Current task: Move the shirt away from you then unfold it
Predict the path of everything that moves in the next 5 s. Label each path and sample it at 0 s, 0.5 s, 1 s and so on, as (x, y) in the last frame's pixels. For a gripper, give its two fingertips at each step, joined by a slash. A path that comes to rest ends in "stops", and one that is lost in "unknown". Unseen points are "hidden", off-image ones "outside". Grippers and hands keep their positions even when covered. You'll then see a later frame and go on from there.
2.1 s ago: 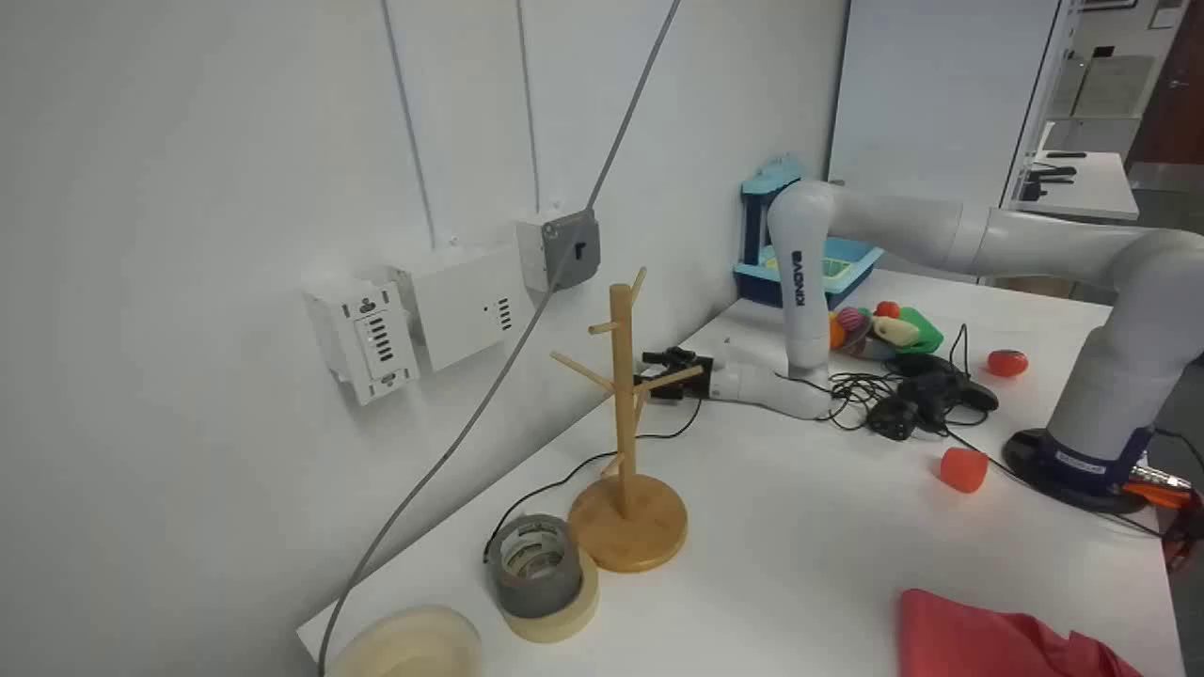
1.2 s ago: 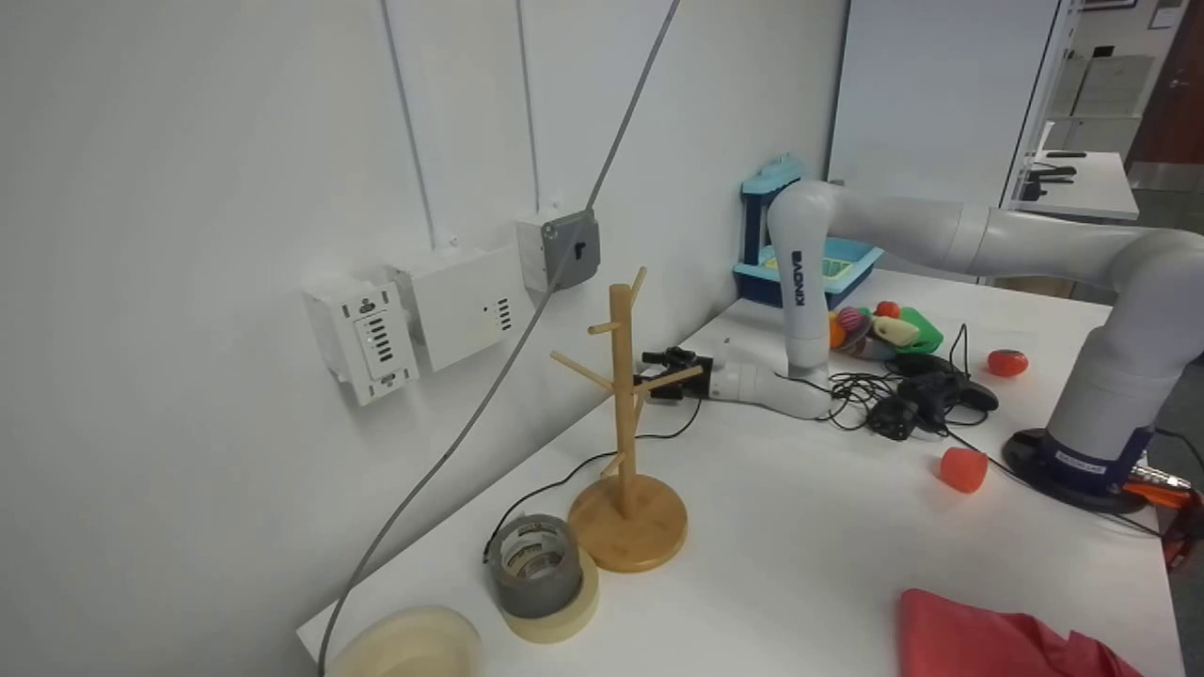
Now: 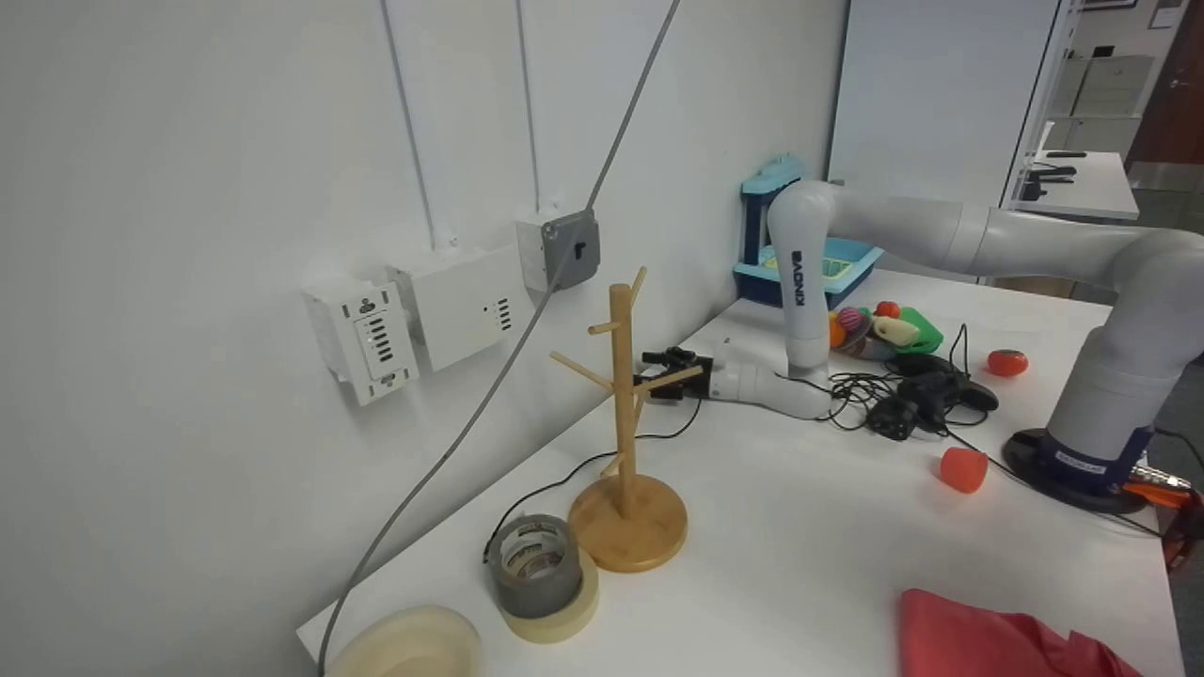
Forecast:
red printed shirt: (997, 651) (997, 651) (997, 651) (997, 651) (997, 651) (997, 651) (997, 651) (963, 645) (918, 635) (895, 622) (894, 621)
gripper: outside outside outside (1180, 667)/outside (1136, 675)/outside outside outside outside (911, 656)/outside (845, 612)/(810, 671) (856, 613)/(824, 675)

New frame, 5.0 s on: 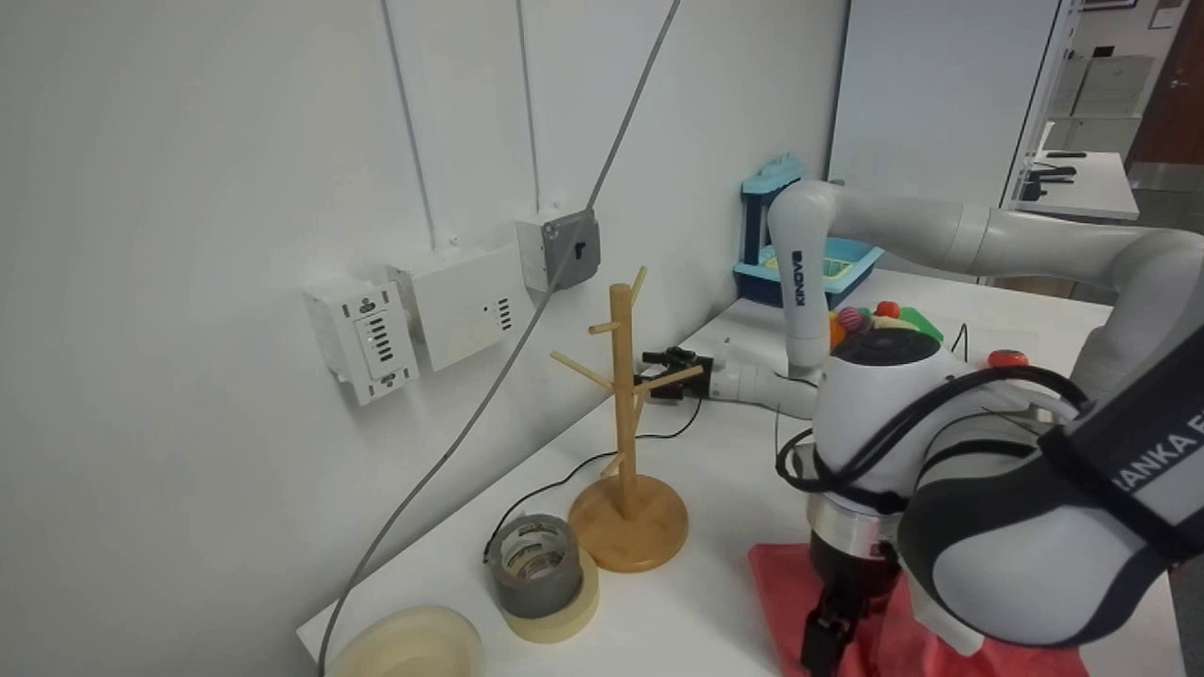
red printed shirt: (894, 621) (894, 621) (891, 620) (866, 613) (826, 599) stops
gripper: (856, 613)/(824, 675) (955, 663)/outside outside outside (873, 670)/outside (884, 675)/outside outside outside outside outside outside

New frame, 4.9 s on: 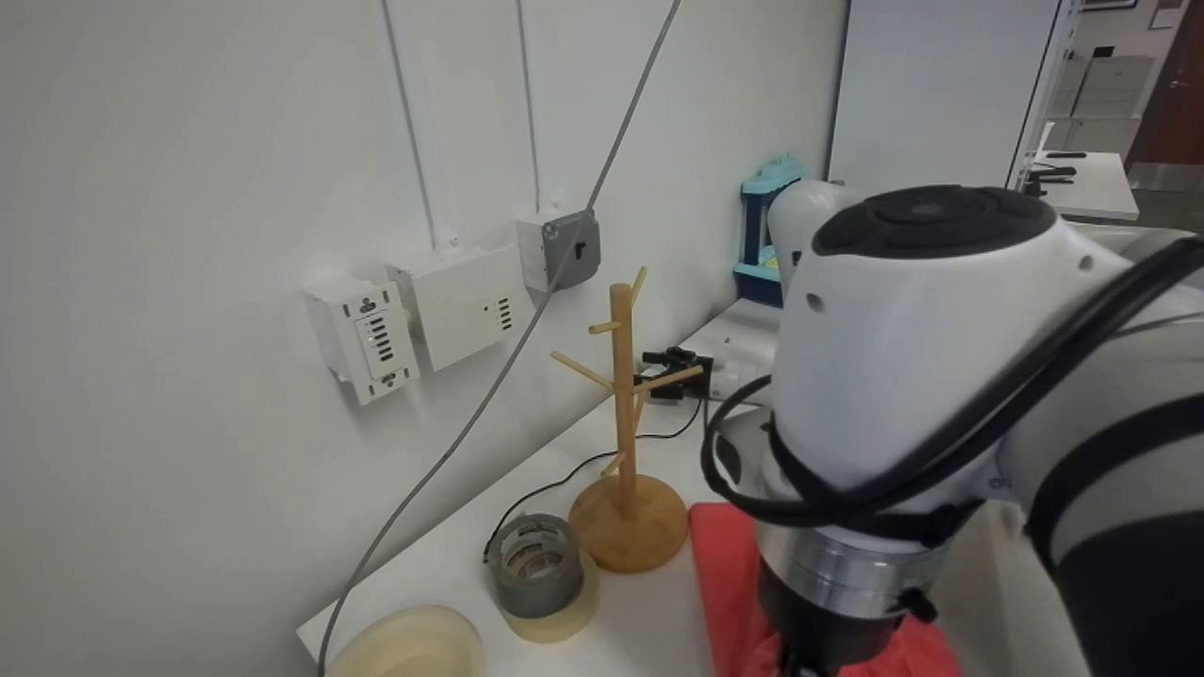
gripper: outside outside outside (547, 659)/outside (655, 632)/outside (725, 527)/(697, 615) (811, 504)/(777, 569) (872, 539)/(830, 586) (858, 531)/(812, 561) (841, 537)/(796, 561) (832, 548)/(796, 566)

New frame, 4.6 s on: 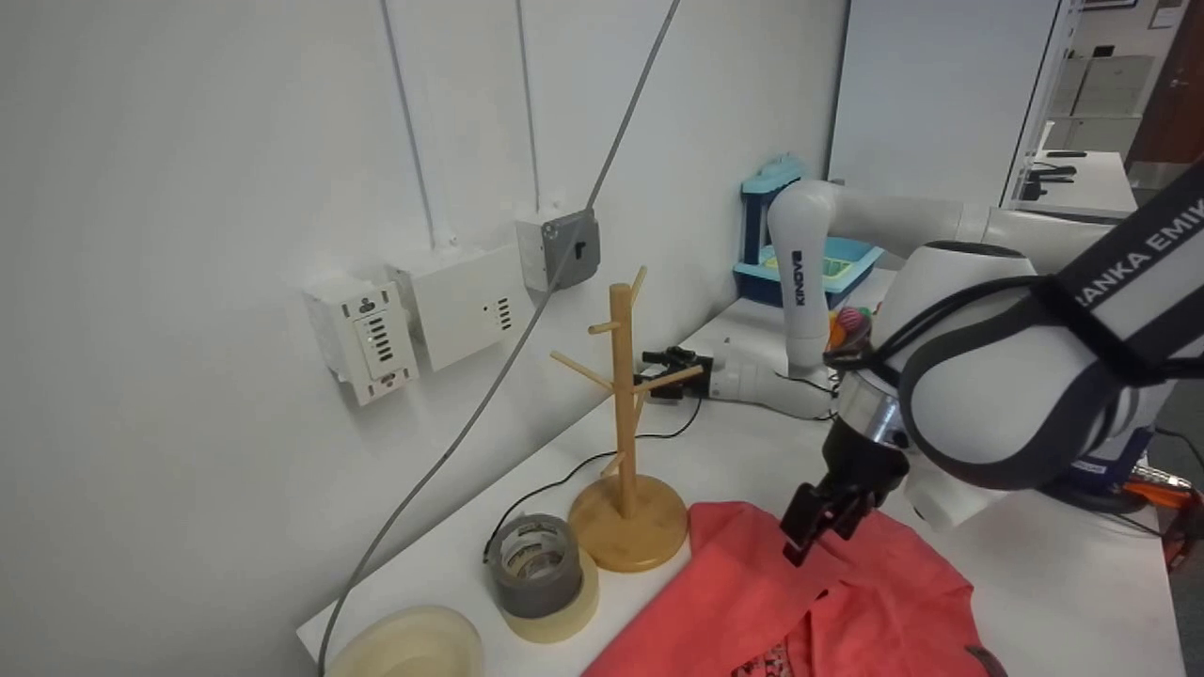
red printed shirt: (805, 604) (805, 604) (805, 604) (804, 604) (802, 604) (767, 590) (757, 588) stops
gripper: (840, 535)/(795, 559) (830, 552)/(796, 569) (811, 568)/(802, 573) (794, 573)/(793, 573) (720, 552)/(719, 553) (641, 452)/(639, 453) (633, 421)/(630, 422) (652, 421)/(616, 434) (696, 464)/(638, 491) (780, 507)/(723, 542) (838, 538)/(781, 572)

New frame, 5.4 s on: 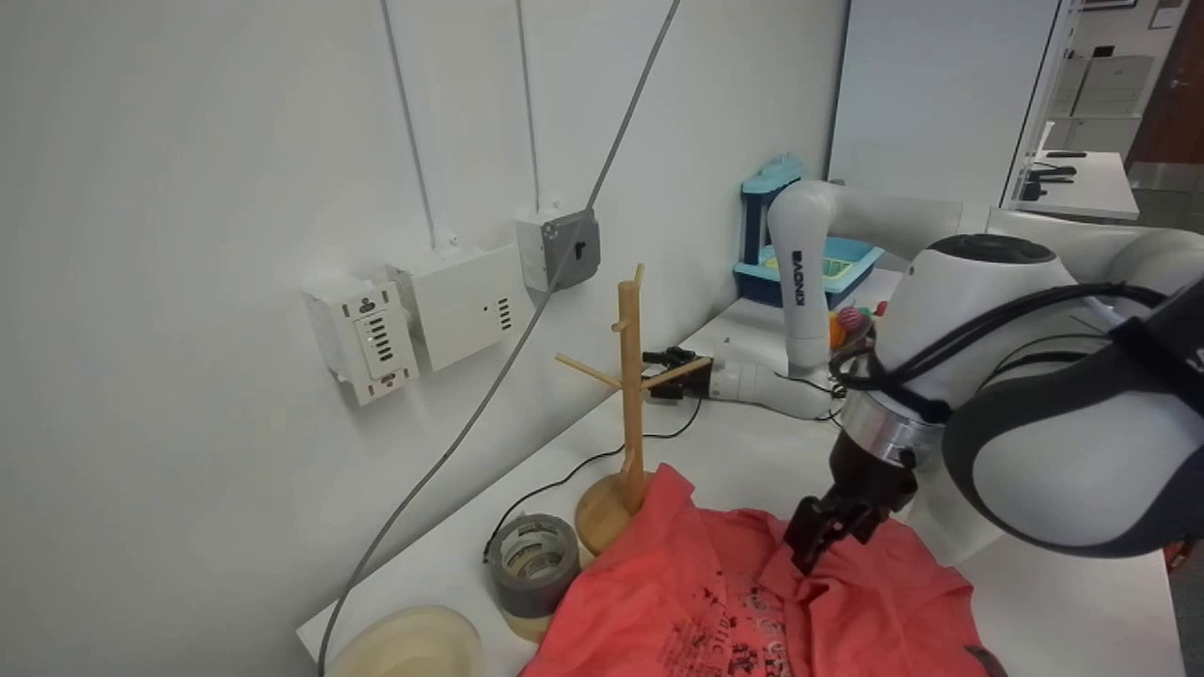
gripper: (857, 538)/(803, 566) (850, 538)/(803, 561) (835, 552)/(793, 573) (819, 568)/(806, 575) (807, 569)/(805, 571) (787, 571)/(785, 573) outside outside outside outside outside

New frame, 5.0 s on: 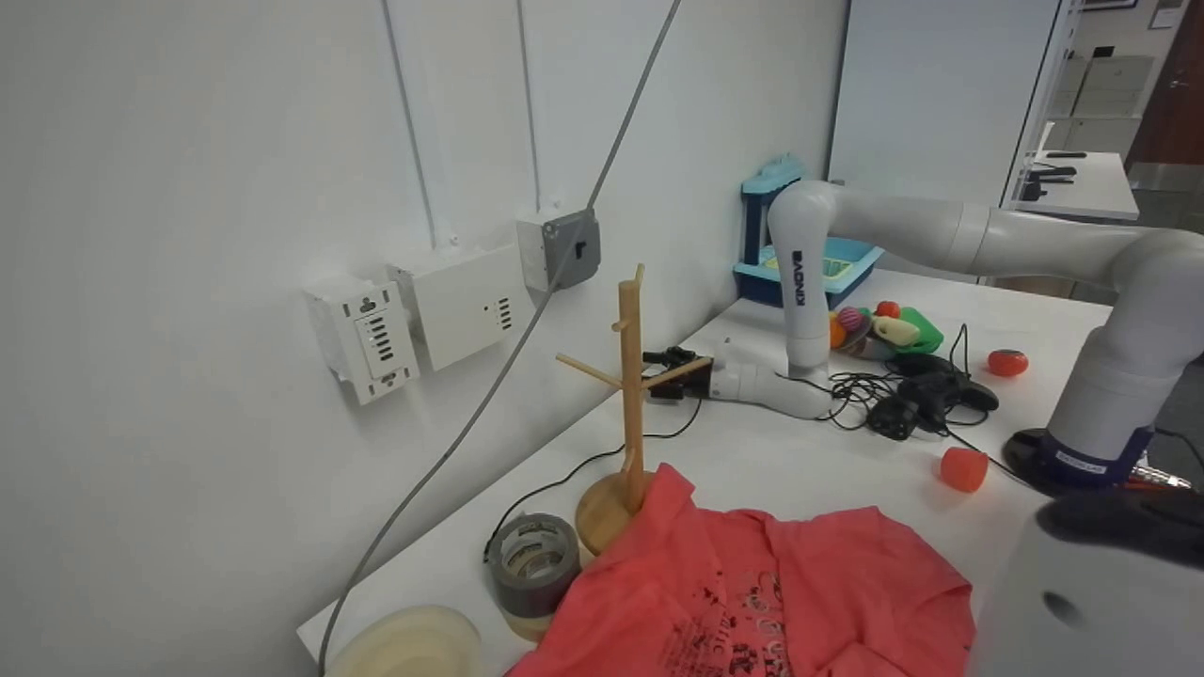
gripper: outside outside outside outside outside (830, 675)/outside outside (819, 651)/(818, 653) (858, 521)/(858, 524) (854, 405)/(854, 407) (847, 332)/(845, 334)

